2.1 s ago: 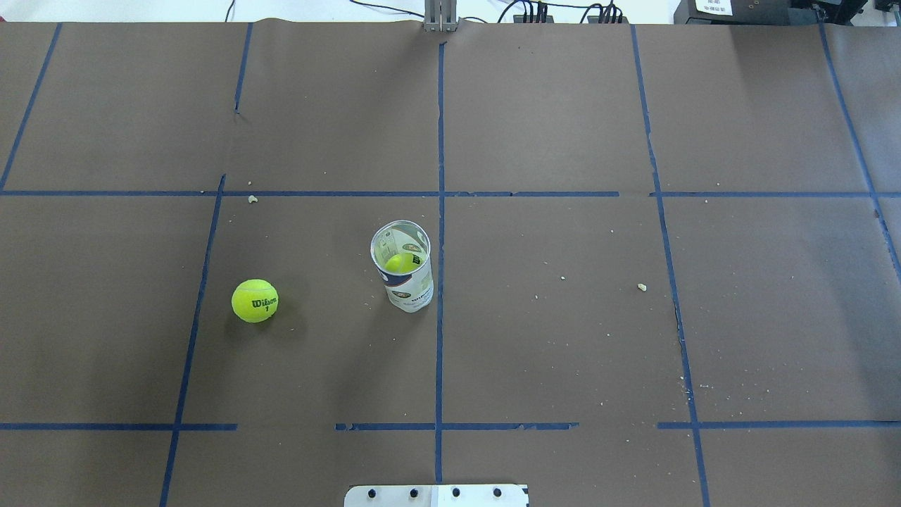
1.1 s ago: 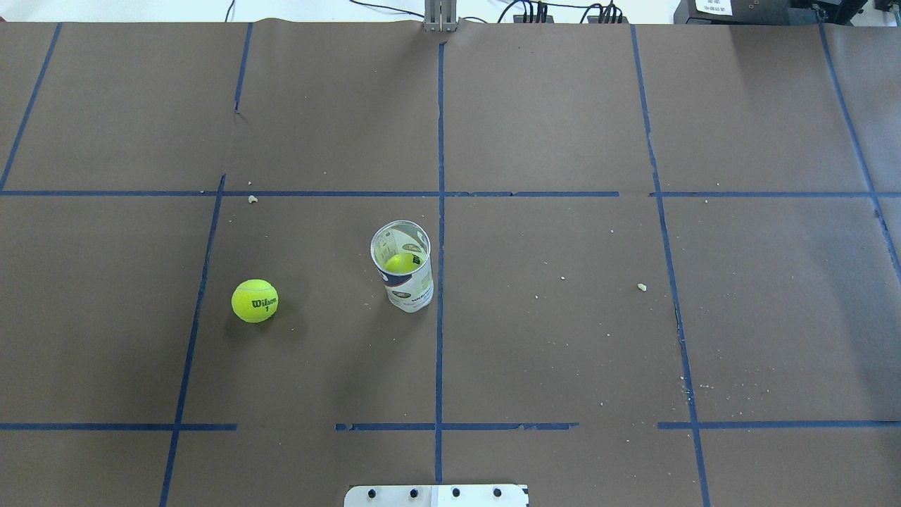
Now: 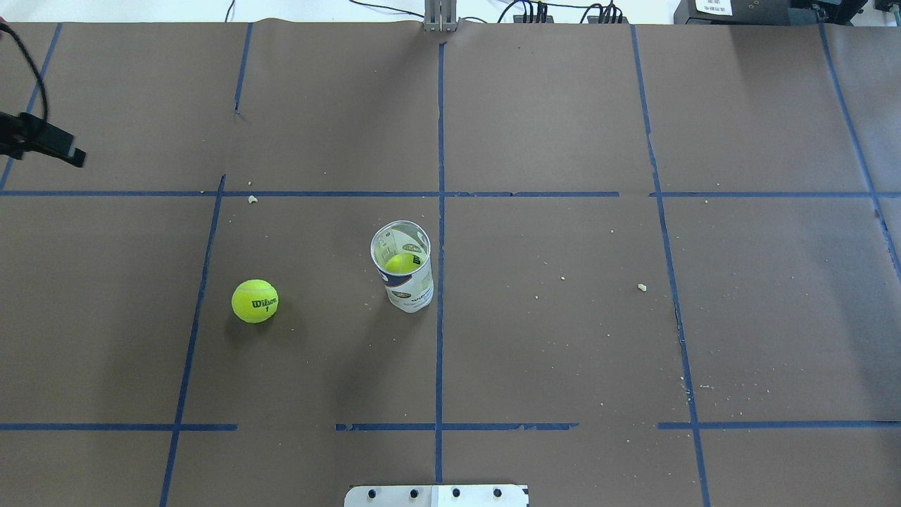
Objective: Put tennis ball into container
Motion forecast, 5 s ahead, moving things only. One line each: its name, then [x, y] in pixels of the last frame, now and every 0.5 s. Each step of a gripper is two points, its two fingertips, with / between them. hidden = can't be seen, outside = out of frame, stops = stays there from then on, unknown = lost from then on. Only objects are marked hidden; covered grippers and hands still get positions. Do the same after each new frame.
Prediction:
yellow Wilson tennis ball: [255, 300] [255, 300] [255, 300] [255, 300] [255, 300] [255, 300] [249, 289] [236, 266] [230, 249] [269, 239] [366, 221]
robot's left gripper: [17, 150]/[72, 158] [148, 203]/[204, 206] [209, 260]/[265, 258] [224, 286]/[279, 282] [225, 298]/[279, 295] [229, 305]/[281, 302] [242, 304]/[279, 301] [227, 282]/[268, 278] [218, 253]/[267, 244] [268, 246]/[321, 234] [344, 232]/[393, 218]

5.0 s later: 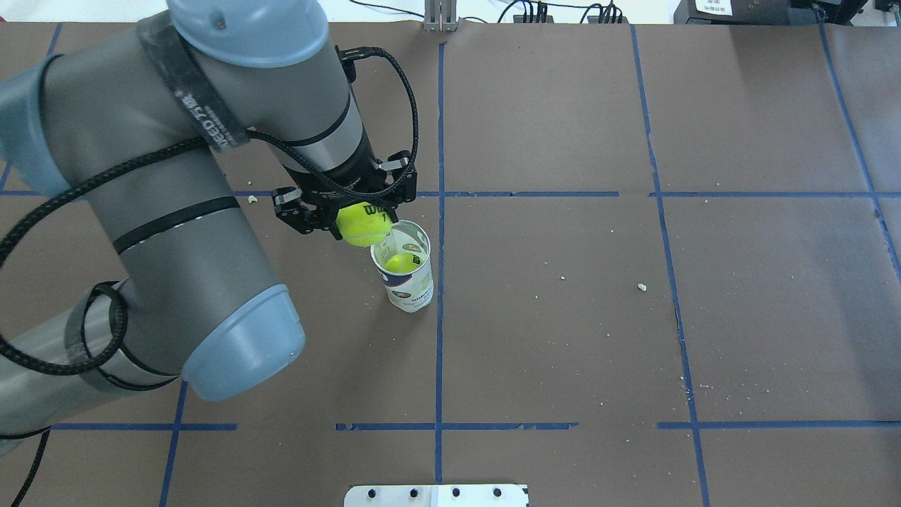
yellow Wilson tennis ball: [363, 220] [391, 231] [398, 235] [399, 250] stops
robot's left gripper: [340, 232]/[389, 218] [370, 243]/[418, 231] [374, 245]/[425, 232] [359, 245]/[428, 229] [281, 219]/[351, 218] [133, 147]/[199, 159] outside/[28, 123] outside outside outside outside

